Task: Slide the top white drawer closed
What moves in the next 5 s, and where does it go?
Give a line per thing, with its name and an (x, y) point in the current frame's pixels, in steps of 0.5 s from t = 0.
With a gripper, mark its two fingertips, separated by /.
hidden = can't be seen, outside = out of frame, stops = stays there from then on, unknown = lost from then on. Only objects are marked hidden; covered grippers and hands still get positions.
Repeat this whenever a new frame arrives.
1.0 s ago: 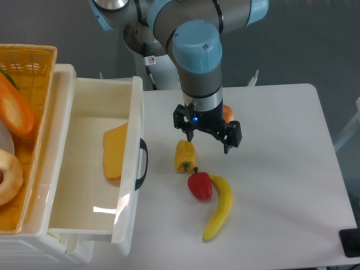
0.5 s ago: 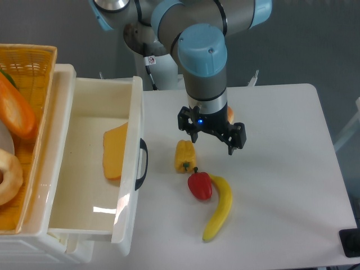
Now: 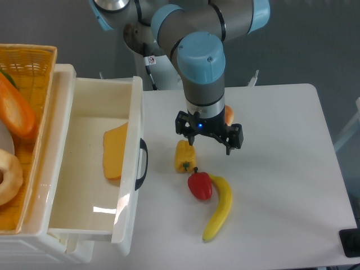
white drawer with black handle: (96, 161) (96, 161) (96, 161) (96, 161) (95, 161) (93, 161) (87, 160) (74, 159) (58, 158) (48, 157) (45, 157)
orange-yellow bread slice: (118, 151) (118, 151) (118, 151) (118, 151) (117, 151) (116, 151) (109, 150) (97, 150) (81, 149) (73, 148) hidden
gripper: (228, 151)/(193, 143) (217, 157)/(185, 148) (219, 170)/(185, 168) (201, 179)/(169, 179) (192, 180)/(160, 178) (188, 179)/(156, 177) (182, 178)/(150, 175) (169, 178)/(136, 174) (154, 178)/(121, 172) (144, 178)/(111, 170) (141, 178)/(108, 170)

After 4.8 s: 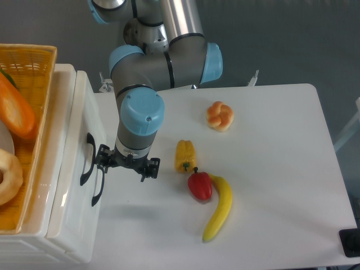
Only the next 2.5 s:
gripper: (141, 178)/(108, 170) (141, 178)/(108, 170) (141, 178)/(107, 170) (171, 180)/(137, 175) (207, 178)/(174, 167) (243, 157)/(212, 140)

